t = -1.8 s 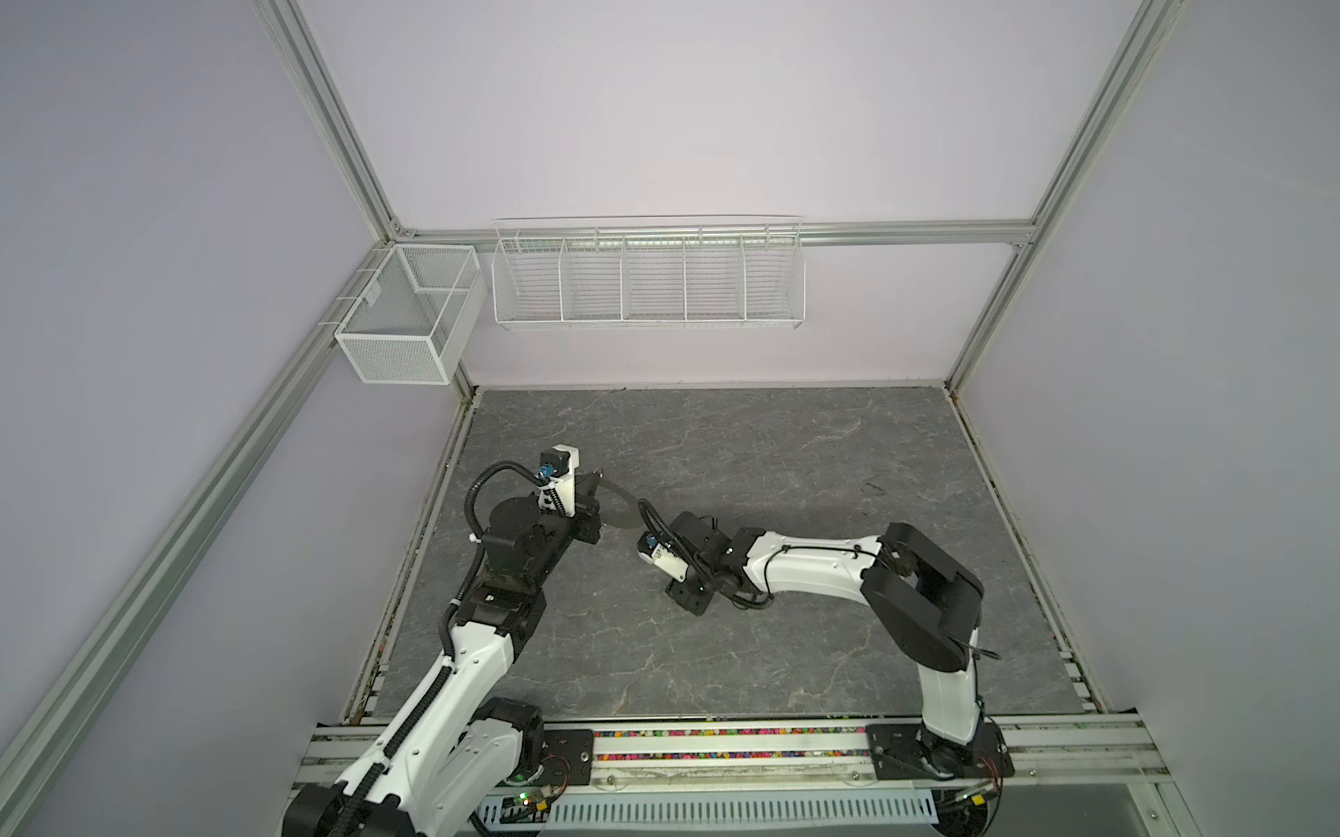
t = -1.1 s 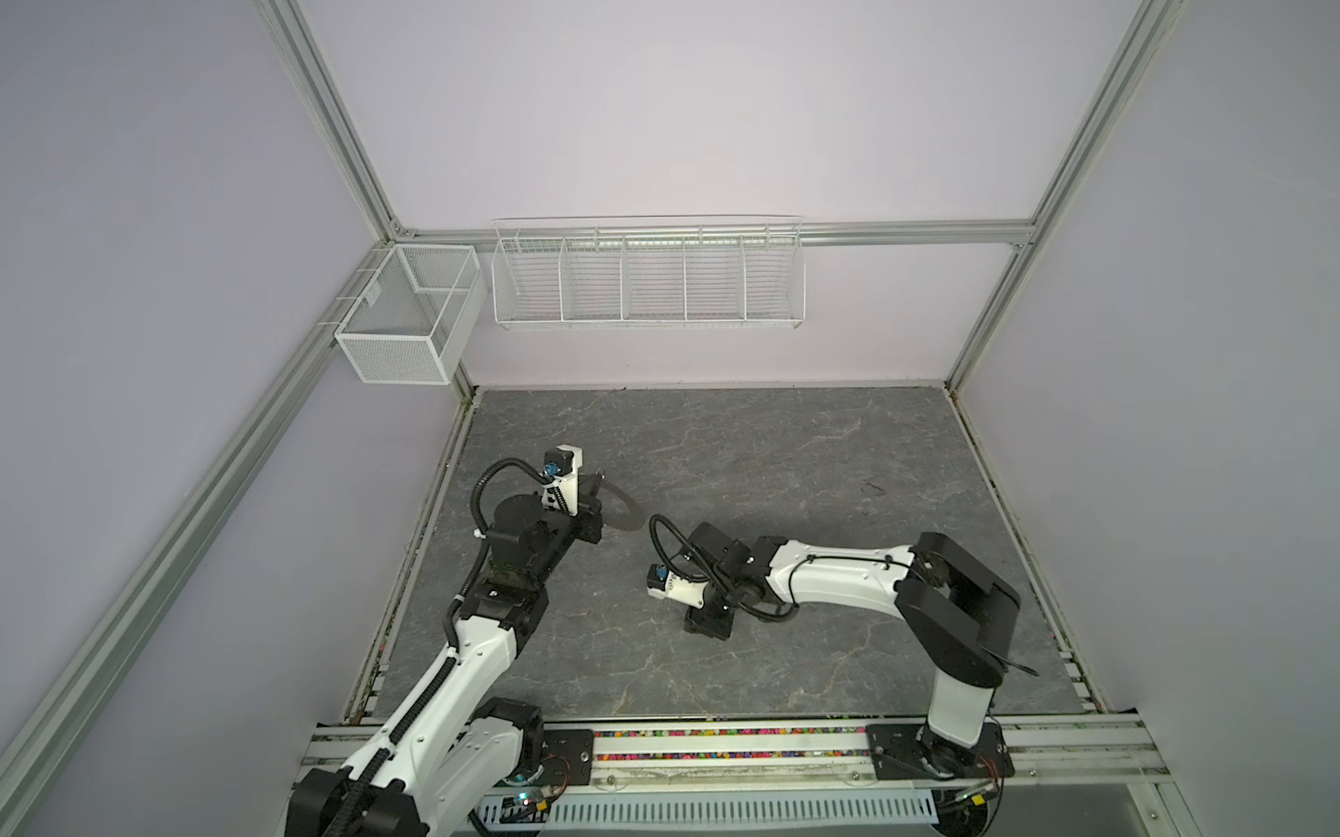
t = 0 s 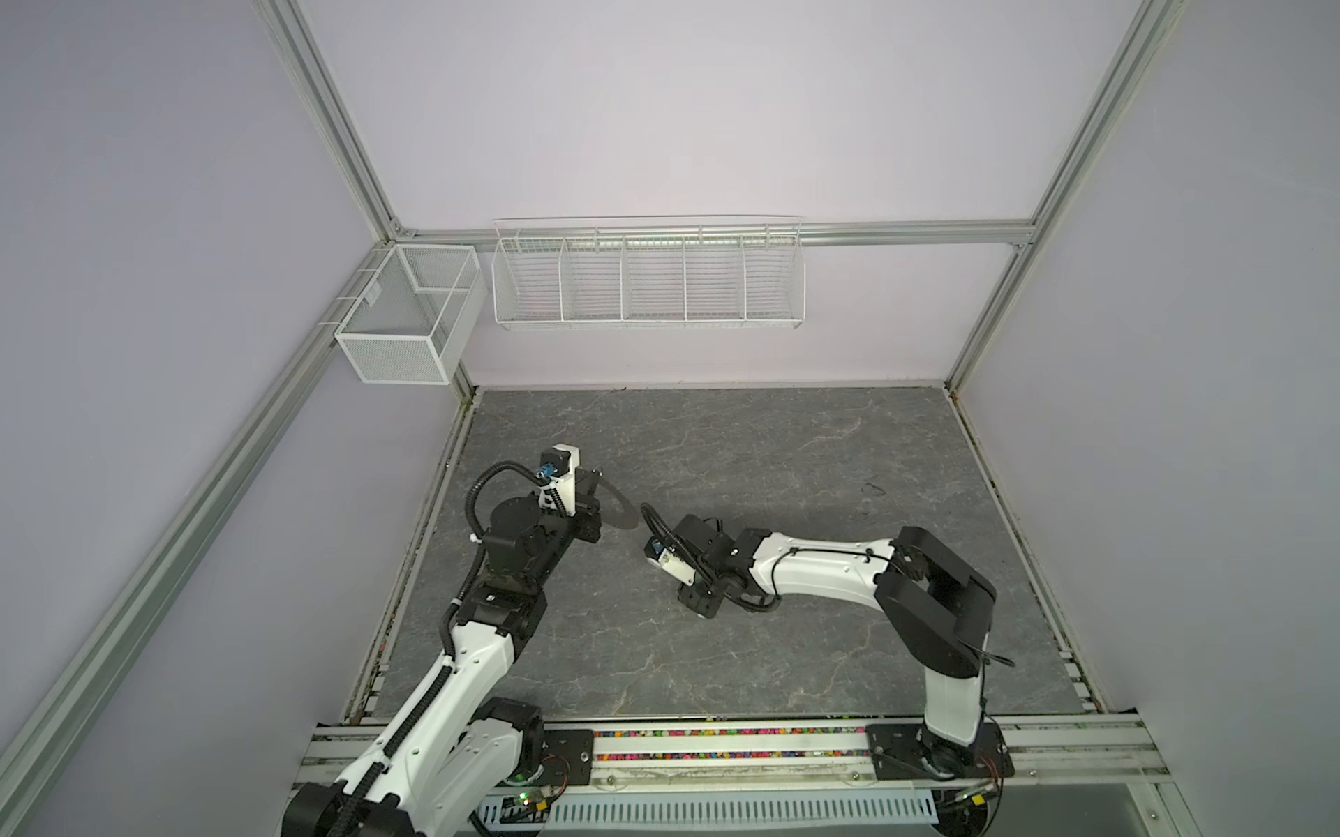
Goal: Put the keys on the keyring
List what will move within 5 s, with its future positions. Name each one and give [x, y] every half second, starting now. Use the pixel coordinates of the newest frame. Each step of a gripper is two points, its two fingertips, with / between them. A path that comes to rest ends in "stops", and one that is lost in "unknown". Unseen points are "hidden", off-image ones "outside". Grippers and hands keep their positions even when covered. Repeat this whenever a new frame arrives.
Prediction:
robot's right gripper: [689, 594]/[695, 582] [692, 587]/[693, 585] [691, 585]/[692, 584] [692, 600]/[706, 577] [696, 600]/[708, 580] [703, 599]/[707, 588] [715, 602]/[723, 579] [706, 600]/[711, 584] [703, 597]/[707, 585] [706, 591]/[706, 589] [702, 574]/[703, 573]

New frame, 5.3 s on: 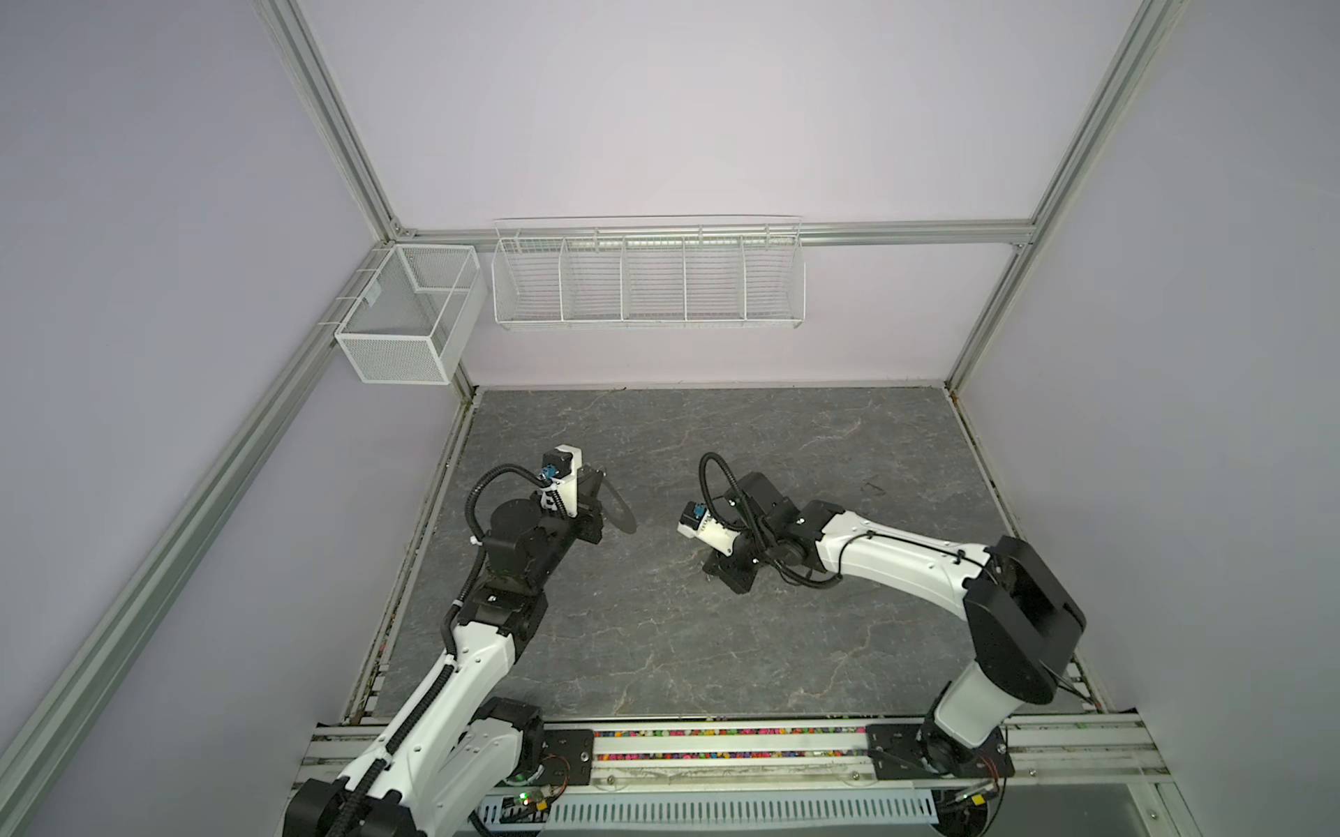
keyring with grey oval tag: [618, 504] [639, 506] [668, 517] [696, 538] [718, 549] [726, 547] stops
small key with pale blue head: hidden [710, 569] [724, 552] [745, 540] [741, 529] [736, 527] [737, 522] stops
robot's left gripper: [598, 474]/[600, 475] [616, 477]/[617, 477] [653, 492]/[654, 493] [693, 519]/[694, 521] [715, 519]/[715, 520] [720, 510]/[721, 511] stops
robot's right gripper: [706, 569]/[706, 568] [710, 560]/[710, 559] [725, 546]/[725, 545] [750, 524]/[750, 523] [744, 524]/[744, 523] [738, 515]/[738, 515] stops

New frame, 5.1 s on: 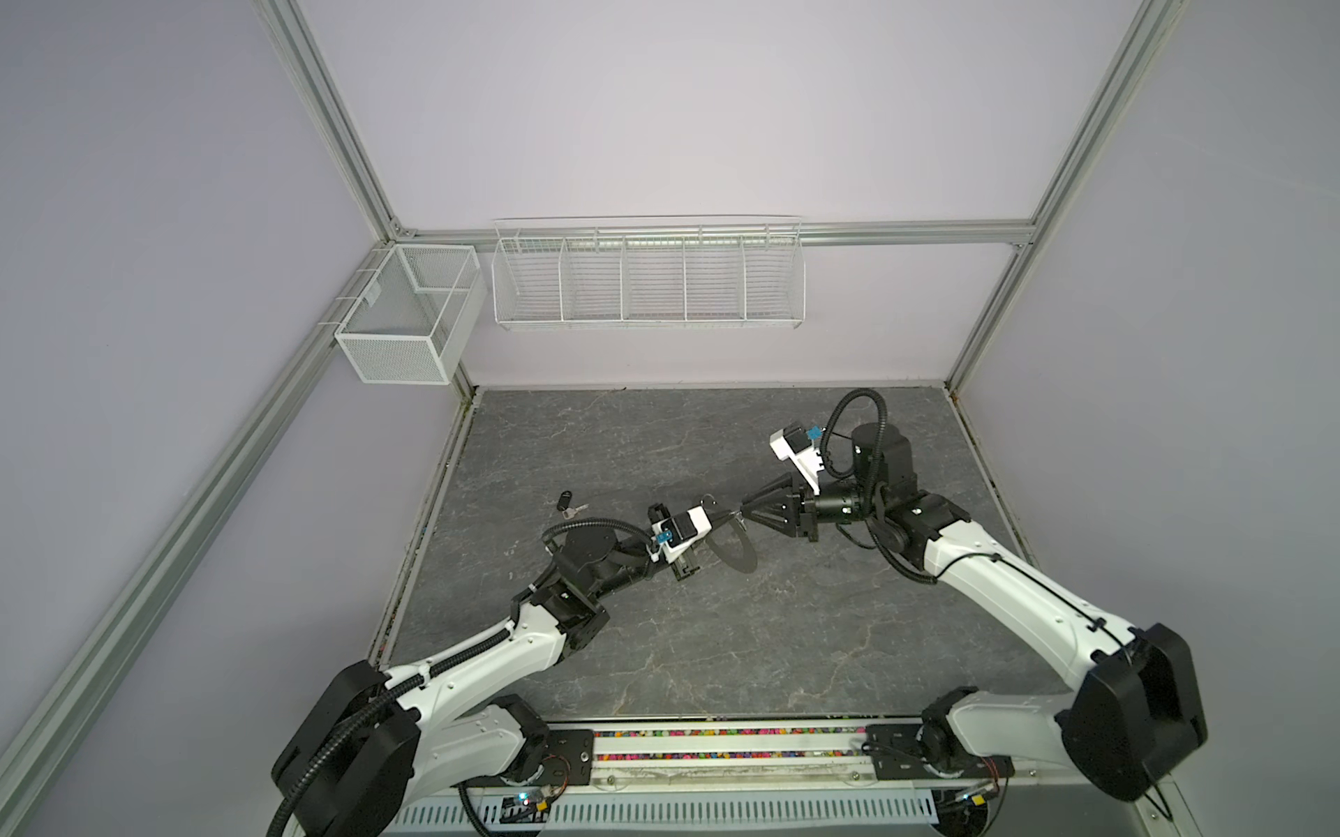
keyring with grey oval tag: [731, 540] [734, 546] [741, 549] [752, 550] [752, 552] [753, 552] [756, 552] [757, 554] [750, 561] [744, 568] [742, 570]
small key with pale blue head: [737, 515] [747, 530] [753, 535] [756, 534] [756, 534] [757, 535] [760, 536] [762, 539] [759, 546] [757, 554] [755, 559]
robot's right gripper: [741, 511]/[743, 503] [767, 531]/[768, 512] [761, 533]/[762, 519] [759, 531]/[759, 518] [759, 529]/[759, 517] [758, 530]/[759, 517] [760, 531]/[760, 520] [761, 526]/[761, 524] [760, 534]/[760, 532] [755, 543]/[755, 542] [751, 543]/[751, 542]

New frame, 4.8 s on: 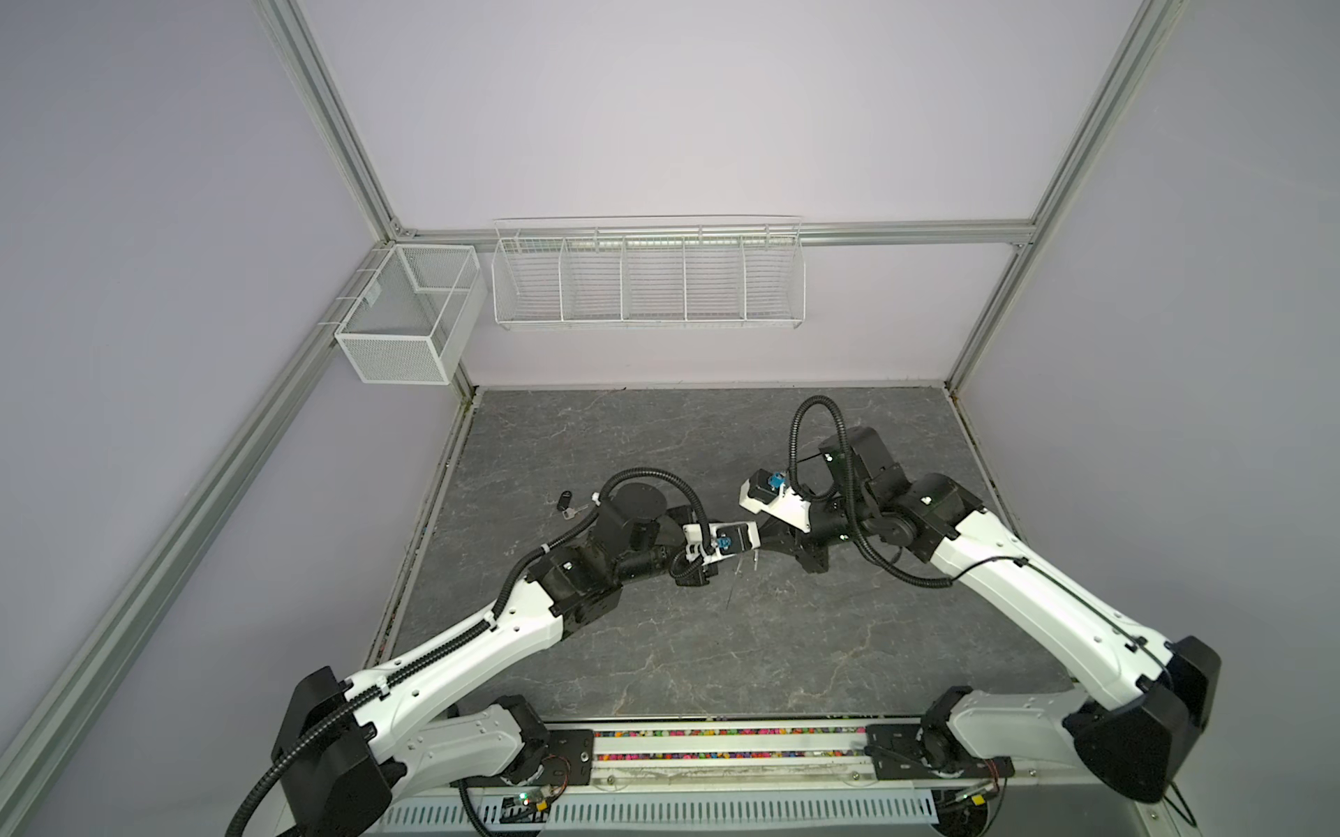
keyring with grey oval tag: [741, 571] [744, 569] [745, 566] [741, 551] [743, 542] [740, 531] [741, 528] [736, 531] [733, 535] [747, 542] [744, 551]
small key with pale blue head: [756, 557] [754, 561] [756, 557] [756, 537] [754, 522] [752, 511] [753, 505] [750, 505] [752, 514] [758, 523] [756, 534]
robot's left gripper: [741, 528]/[743, 537] [744, 535]/[745, 537] [749, 541]/[749, 542] [746, 520]/[747, 522] [748, 501]/[749, 502] [746, 498]/[747, 500] [742, 495]/[742, 496] [743, 491]/[743, 492] [744, 492]/[744, 493] [749, 506]/[749, 507] [750, 518]/[750, 519]
robot's right gripper: [752, 544]/[752, 543] [751, 545]/[752, 543] [757, 543]/[761, 525] [781, 539]/[792, 516] [760, 528]/[772, 508] [747, 521]/[755, 507] [749, 519]/[750, 517] [745, 519]/[746, 518] [745, 538]/[754, 516] [771, 530]/[777, 513] [761, 532]/[762, 521]

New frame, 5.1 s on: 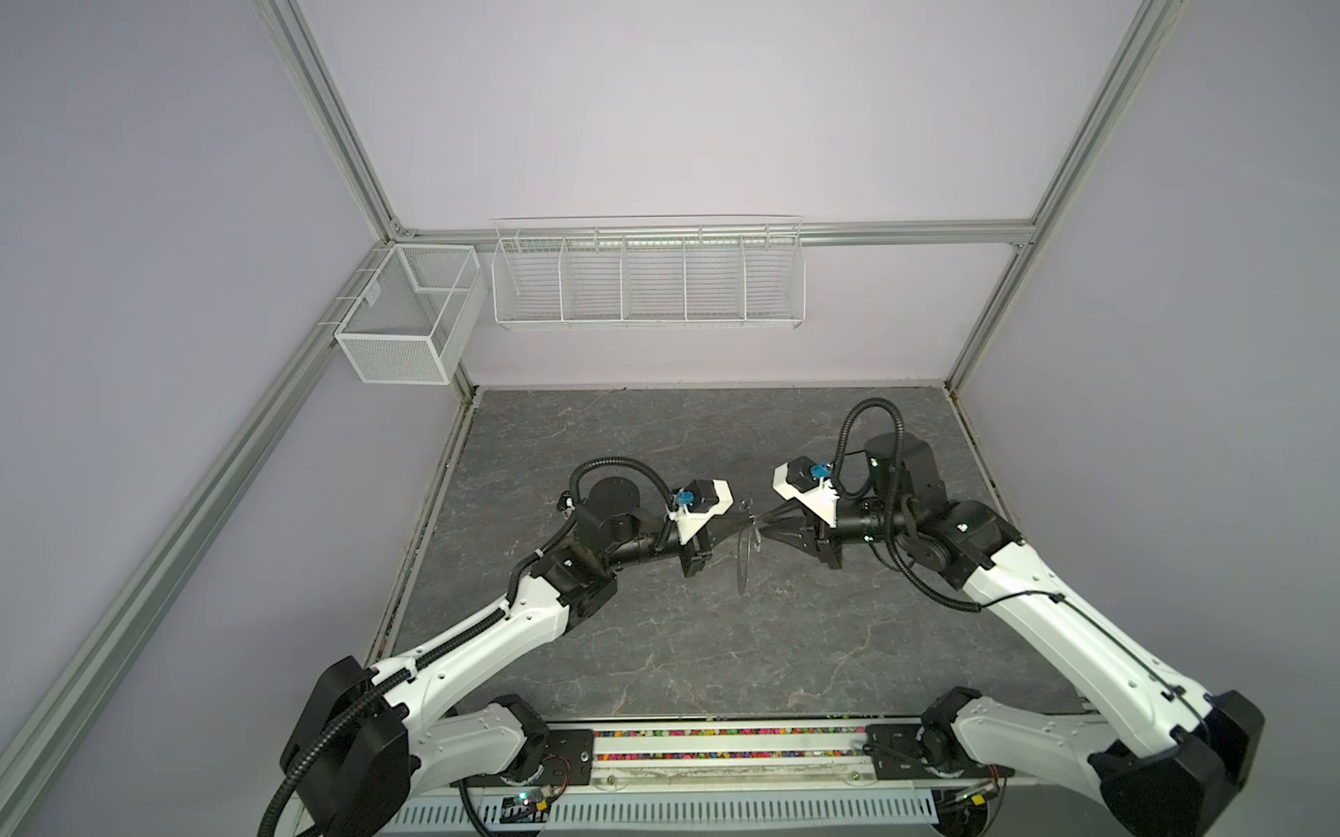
keyring with grey oval tag: [743, 552] [741, 557] [743, 557] [745, 560] [759, 566] [766, 578] [766, 577] [766, 576] [763, 575] [770, 572] [771, 560]
small key with pale blue head: [756, 536] [754, 544] [756, 544] [761, 548] [774, 555] [779, 563] [779, 563] [779, 563] [779, 562] [781, 560] [780, 541]
robot's left gripper: [750, 519]/[751, 520] [751, 523]/[751, 525] [751, 525]/[752, 526] [750, 520]/[753, 530] [749, 513]/[757, 535] [759, 518]/[763, 535] [764, 522]/[768, 539] [764, 530]/[767, 547] [773, 535]/[774, 543] [775, 540]/[775, 541] [763, 523]/[764, 524]
robot's right gripper: [760, 532]/[762, 521] [761, 530]/[763, 518] [759, 531]/[760, 525] [759, 535]/[759, 533] [775, 537]/[775, 536] [778, 546]/[778, 545] [777, 550]/[777, 549] [780, 546]/[780, 545] [779, 543]/[779, 542] [780, 548]/[781, 539] [790, 537]/[801, 511]

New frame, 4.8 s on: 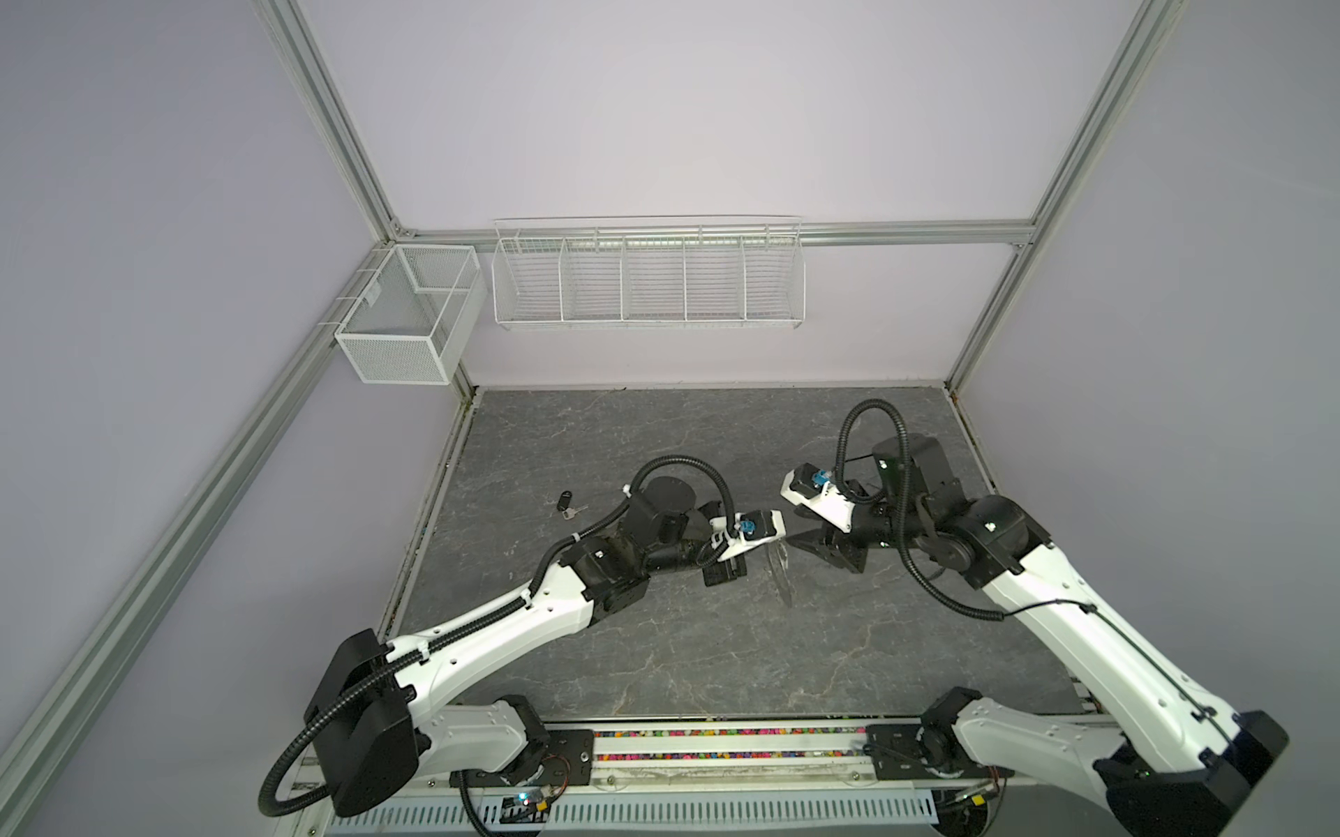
keyring with grey oval tag: [779, 567] [760, 548] [758, 538] [756, 527] [749, 520] [763, 521] [757, 520] [753, 525] [750, 529] [758, 540] [757, 542]
small key with pale blue head: [785, 555] [773, 521] [772, 509] [771, 496] [767, 494] [773, 490] [769, 491] [770, 503] [770, 515] [770, 523] [772, 526]
robot's left gripper: [772, 535]/[772, 536] [761, 507]/[761, 508] [761, 487]/[762, 489] [761, 487]/[762, 488] [762, 487]/[762, 488] [761, 483]/[762, 484] [763, 480]/[763, 481] [760, 476]/[761, 477] [761, 490]/[762, 491] [763, 502]/[764, 504] [765, 507]/[765, 508]
robot's right gripper: [788, 540]/[796, 514] [781, 530]/[793, 506] [766, 512]/[776, 494] [766, 503]/[772, 493] [757, 516]/[768, 492] [766, 498]/[771, 491] [760, 502]/[761, 500] [752, 515]/[759, 502] [789, 508]/[798, 490] [773, 515]/[776, 504] [776, 510]/[780, 498]

